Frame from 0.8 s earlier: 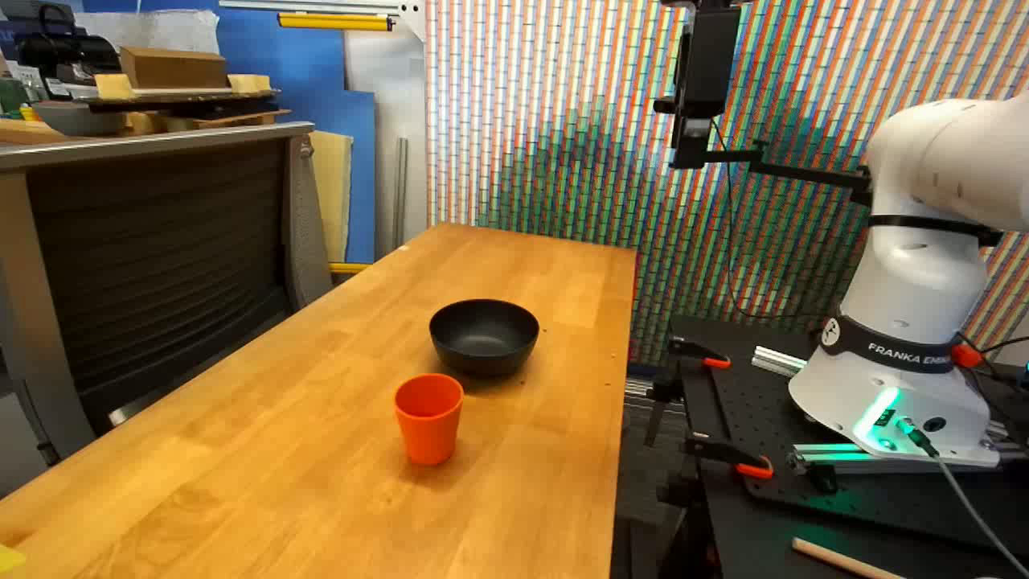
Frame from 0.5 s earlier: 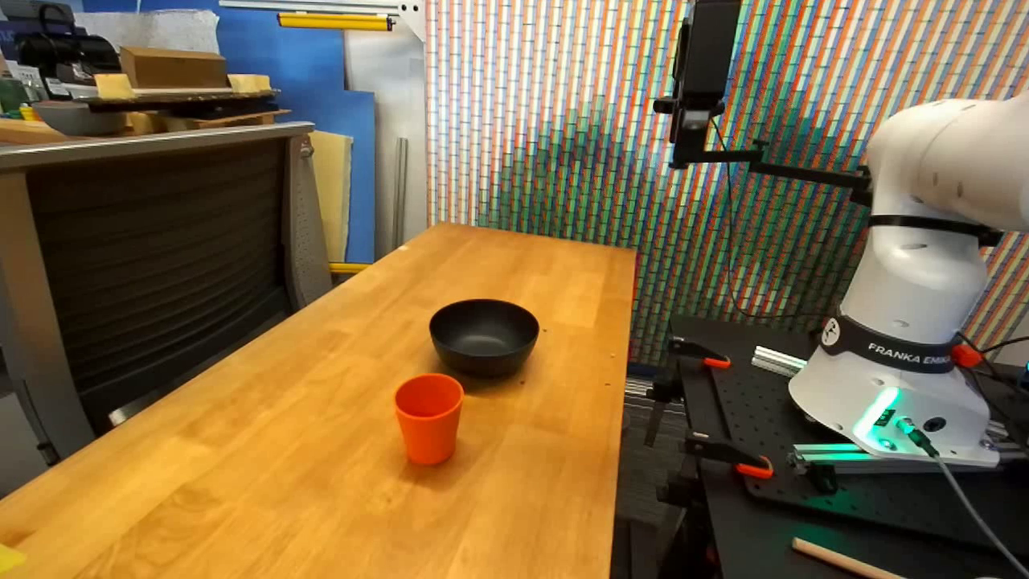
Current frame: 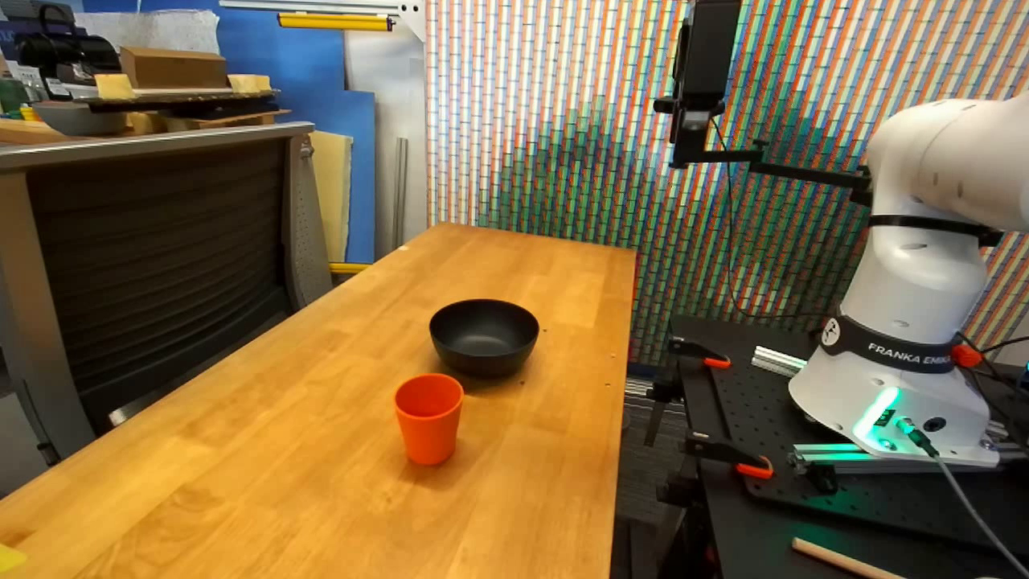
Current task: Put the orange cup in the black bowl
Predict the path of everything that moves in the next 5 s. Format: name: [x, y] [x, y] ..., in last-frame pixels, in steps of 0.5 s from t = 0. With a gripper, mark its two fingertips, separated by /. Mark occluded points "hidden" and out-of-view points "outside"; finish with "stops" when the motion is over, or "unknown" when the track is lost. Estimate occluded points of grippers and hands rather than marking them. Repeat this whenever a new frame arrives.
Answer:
orange cup: [428, 418] [428, 418] [428, 418] [428, 418] [428, 418] [428, 418] [428, 414] [443, 356] [477, 285] [520, 284] [506, 312]
gripper: [678, 142]/[683, 160] [599, 208]/[589, 233] [504, 283]/[478, 319] [454, 331]/[421, 372] [462, 354]/[429, 396] [462, 388]/[447, 407] [452, 397]/[449, 400] [447, 342]/[444, 345] [509, 263]/[505, 265] [552, 270]/[548, 272] [527, 301]/[523, 303]

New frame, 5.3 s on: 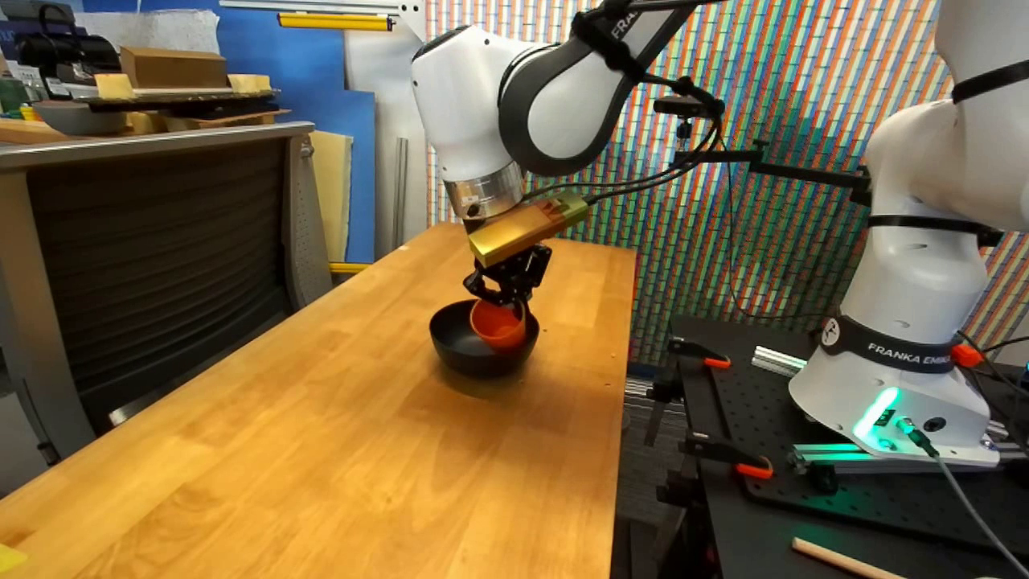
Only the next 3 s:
orange cup: [500, 326] [462, 343] [440, 346] [443, 345] [450, 344] stops
black bowl: [484, 338] [478, 339] [459, 344] stops
gripper: [524, 314]/[520, 316] [488, 336]/[484, 338] [465, 338]/[461, 340] [473, 340]/[450, 348] [469, 333]/[415, 354] [455, 281]/[399, 307] [482, 222]/[448, 255]

